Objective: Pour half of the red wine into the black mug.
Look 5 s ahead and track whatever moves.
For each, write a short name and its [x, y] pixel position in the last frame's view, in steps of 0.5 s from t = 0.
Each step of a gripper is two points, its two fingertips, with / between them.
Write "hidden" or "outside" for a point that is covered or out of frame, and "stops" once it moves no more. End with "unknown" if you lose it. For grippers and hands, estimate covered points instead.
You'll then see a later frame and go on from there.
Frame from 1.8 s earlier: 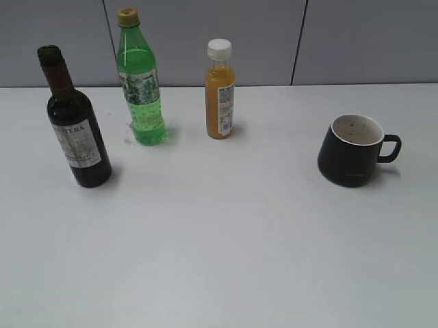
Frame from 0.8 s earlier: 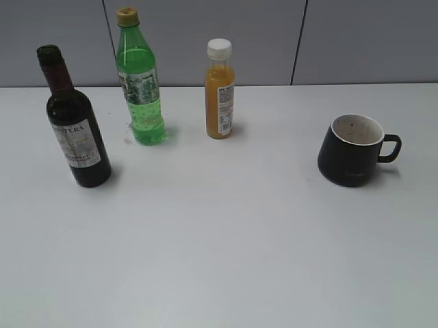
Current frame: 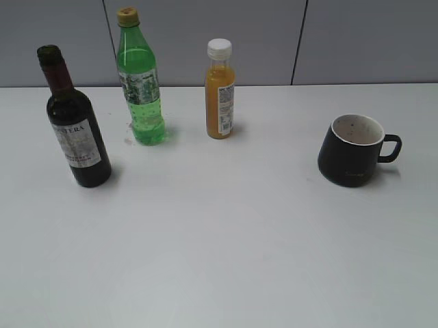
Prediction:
robot's right gripper: outside outside outside [422, 113]/outside [387, 174]/[434, 170] [415, 157]/outside [400, 154]/outside [396, 148]/[434, 142] [392, 149]/[428, 144] [390, 147]/[426, 141] [383, 145]/[418, 140]

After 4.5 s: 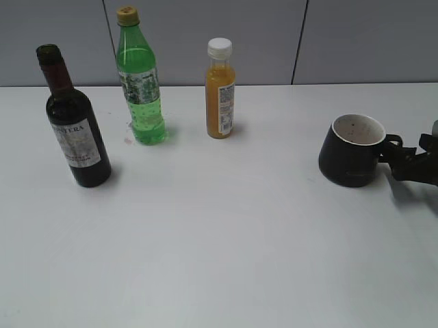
black mug: [354, 150] [354, 150] [354, 150] [354, 149] [356, 149] [356, 151] [343, 149] [307, 150] [255, 162] [222, 178] [214, 192]
robot's right gripper: [390, 146]/[426, 141] [383, 145]/[418, 140] [384, 141]/[416, 136] [381, 141]/[411, 135] [378, 136]/[402, 131] [384, 135]/[386, 134] [366, 133]/[367, 133] [307, 123]/[308, 122] [242, 127]/[243, 126] [208, 148]/[209, 147] [208, 160]/[208, 159]

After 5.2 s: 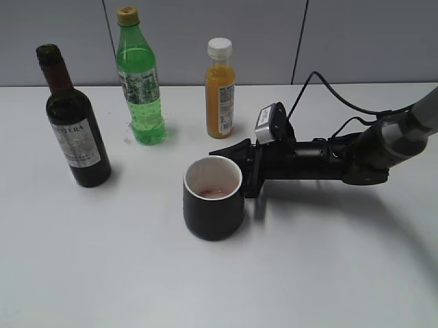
robot's right gripper: [206, 165]/[207, 161] [207, 171]/[211, 162] [223, 171]/[226, 160] [236, 167]/[239, 156] [249, 165]/[251, 154] [297, 159]/[298, 148] [341, 112]/[346, 102] [380, 48]/[408, 42] [411, 45]/outside [417, 96]/outside [419, 88]/outside

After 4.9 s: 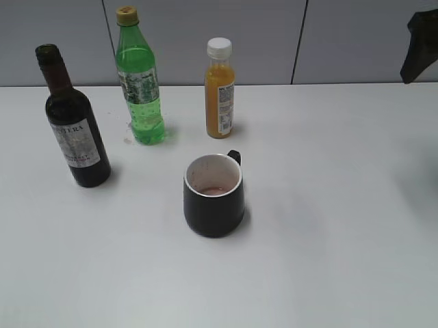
robot's right gripper: [416, 76]/outside outside outside outside outside stops

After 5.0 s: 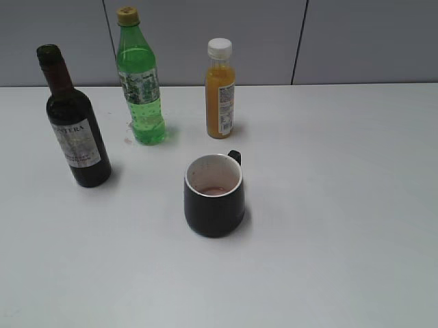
robot's left gripper: outside outside outside outside outside outside/[35, 117] [22, 116]/[68, 125] [25, 146]/[71, 155] [41, 140]/[84, 149] [59, 132]/[100, 142] [70, 121]/[108, 130]

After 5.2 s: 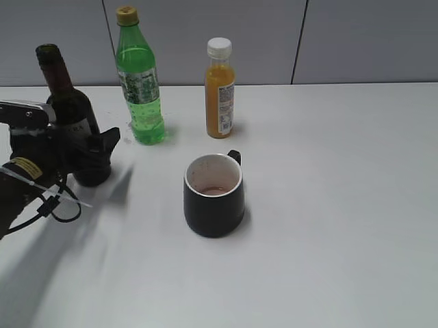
red wine bottle: [75, 124] [79, 122] [81, 122] [83, 122] [104, 132] [117, 140] [109, 141] [106, 141] [104, 141] stops
robot's left gripper: [76, 123]/[113, 132] [81, 121]/[111, 129] [83, 121]/[113, 129] [81, 120]/[115, 130] [105, 131]/[140, 146] [99, 133]/[133, 153] [96, 131]/[127, 155] [87, 128]/[112, 157] [90, 117]/[110, 148] [90, 117]/[105, 149] [92, 113]/[100, 147]

